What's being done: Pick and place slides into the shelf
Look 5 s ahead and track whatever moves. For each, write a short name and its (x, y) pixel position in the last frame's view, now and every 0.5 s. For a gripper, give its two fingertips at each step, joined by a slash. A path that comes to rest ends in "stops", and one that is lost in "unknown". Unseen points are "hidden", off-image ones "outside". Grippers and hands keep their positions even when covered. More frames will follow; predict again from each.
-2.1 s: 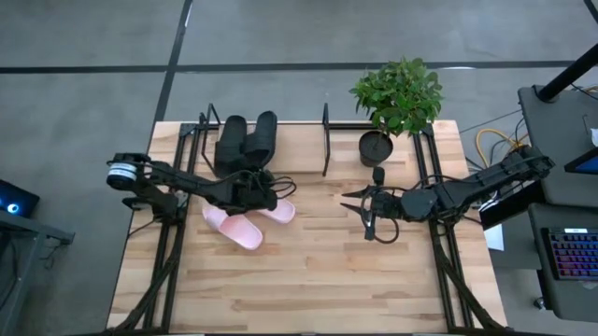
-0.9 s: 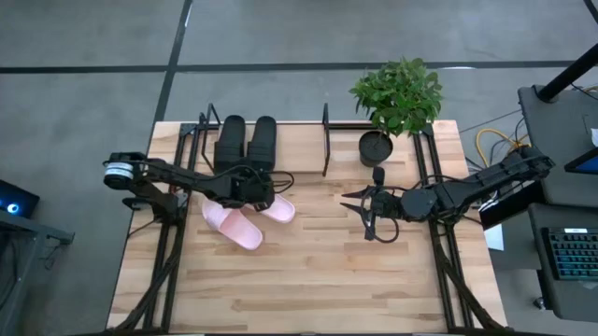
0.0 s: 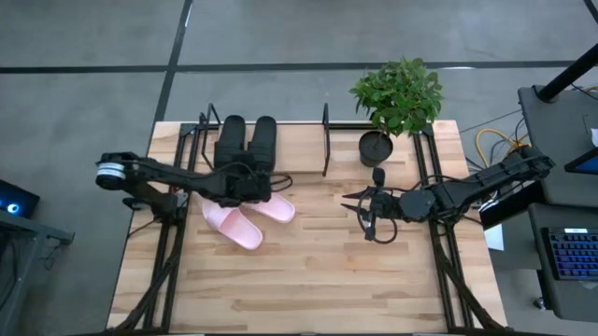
robot's left gripper: (259, 162)/(260, 169) (260, 160)/(261, 166) (258, 155)/(260, 161) (259, 155)/(259, 157) (257, 153)/(257, 153) (254, 150)/(254, 150) (252, 154)/(252, 154) (254, 157)/(256, 161) (254, 155)/(258, 168) (258, 169)/(261, 184) (239, 182)/(243, 194)

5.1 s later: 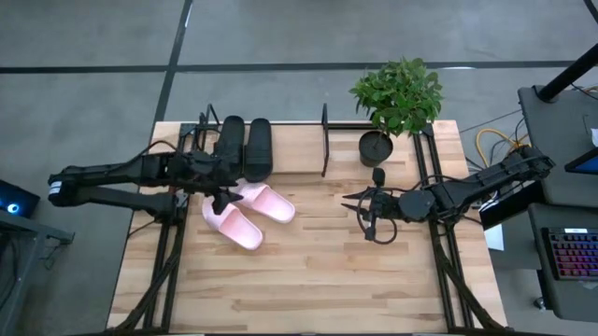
pink slide sandal: (232, 222) (232, 222) (232, 222) (232, 222) (232, 222) (231, 222) (226, 221) (239, 209) (264, 189) (283, 159) (290, 143)
robot's left gripper: (237, 183)/(241, 195) (224, 198)/(232, 208) (226, 210)/(234, 221) (223, 208)/(233, 218) (223, 207)/(233, 217) (222, 207)/(230, 215) (216, 209)/(216, 209) (233, 198)/(233, 198) (265, 173)/(265, 173) (277, 138)/(277, 138) (291, 126)/(291, 126)

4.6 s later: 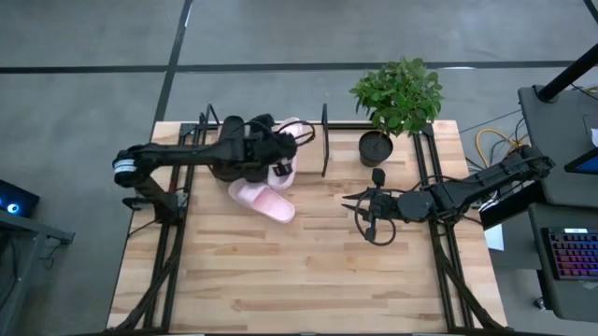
pink slide sandal: (285, 153) (292, 141) (289, 140) (285, 140) stops
robot's left gripper: (282, 135)/(282, 135) (289, 124)/(289, 124) (286, 123)/(286, 123) (283, 125)/(283, 125) (283, 128)/(284, 132) (286, 130)/(288, 142) (278, 150)/(279, 163) (262, 158)/(264, 172) (248, 172)/(251, 184) (244, 169)/(248, 181) (223, 154)/(227, 166)
robot's right gripper: (342, 203)/(343, 198) (342, 203)/(343, 198) (342, 203)/(343, 198) (342, 203)/(343, 198) (342, 203)/(343, 198) (342, 203)/(343, 199) (342, 203)/(343, 199) (338, 213)/(339, 207) (336, 214)/(336, 209) (320, 220)/(320, 212) (292, 217)/(290, 207)

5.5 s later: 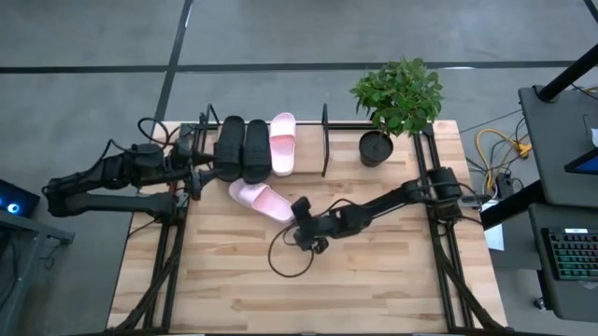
black slide sandal: (257, 151) (257, 151) (257, 151) (261, 148) (267, 143) (274, 137) stops
pink slide sandal: (262, 201) (262, 201) (263, 198) (265, 193) (267, 188) (270, 182) (277, 188) (286, 200) (297, 219) (305, 228) (307, 232)
robot's right gripper: (296, 229)/(292, 221) (292, 222)/(289, 214) (289, 218)/(287, 212) (288, 218)/(287, 217) (291, 210)/(291, 209) (293, 211)/(293, 210) (291, 213)/(291, 211) (302, 227)/(302, 226) (321, 246)/(321, 245) (331, 252)/(330, 251) (332, 262)/(330, 252)

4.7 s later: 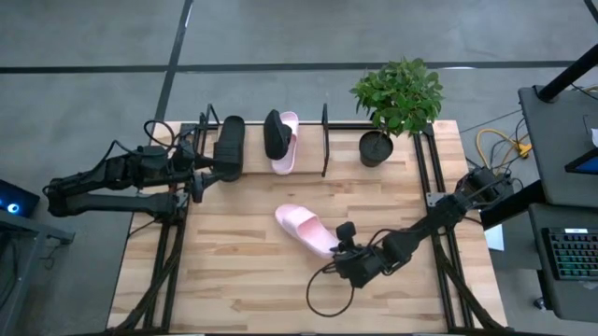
robot's left gripper: (223, 163)/(227, 174) (226, 162)/(230, 174) (261, 155)/(266, 168) (273, 151)/(281, 163) (276, 151)/(285, 161) (278, 149)/(288, 158) (277, 146)/(287, 155) (276, 143)/(286, 151) (279, 145)/(282, 147) (276, 143)/(277, 144) (267, 135)/(269, 136)
robot's right gripper: (331, 254)/(330, 250) (330, 264)/(328, 253) (336, 213)/(341, 204) (354, 197)/(361, 187) (362, 192)/(369, 182) stops

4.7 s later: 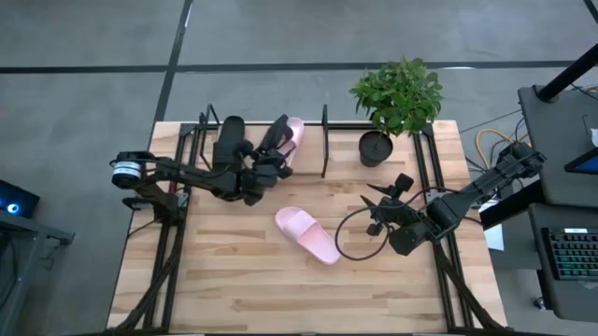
black slide sandal: (274, 139) (272, 138) (270, 136) (276, 144) (283, 154) (284, 161) (285, 162) (283, 163) (296, 175) (298, 172) (300, 170)
robot's left gripper: (272, 139)/(273, 140) (261, 134)/(263, 135) (244, 139)/(245, 140) (241, 148)/(242, 148) (244, 152)/(245, 152) (249, 159)/(249, 159) (249, 163)/(249, 163) (247, 167)/(247, 175) (241, 173)/(247, 186) (255, 163)/(262, 173) (269, 169)/(274, 179)
robot's right gripper: (361, 194)/(367, 185) (361, 195)/(366, 186) (361, 195)/(366, 187) (346, 202)/(350, 193) (319, 200)/(319, 193) (303, 170)/(299, 165) (300, 161)/(299, 156) (301, 161)/(301, 159) (314, 173)/(314, 169) (320, 177)/(320, 173) (320, 177)/(320, 174)

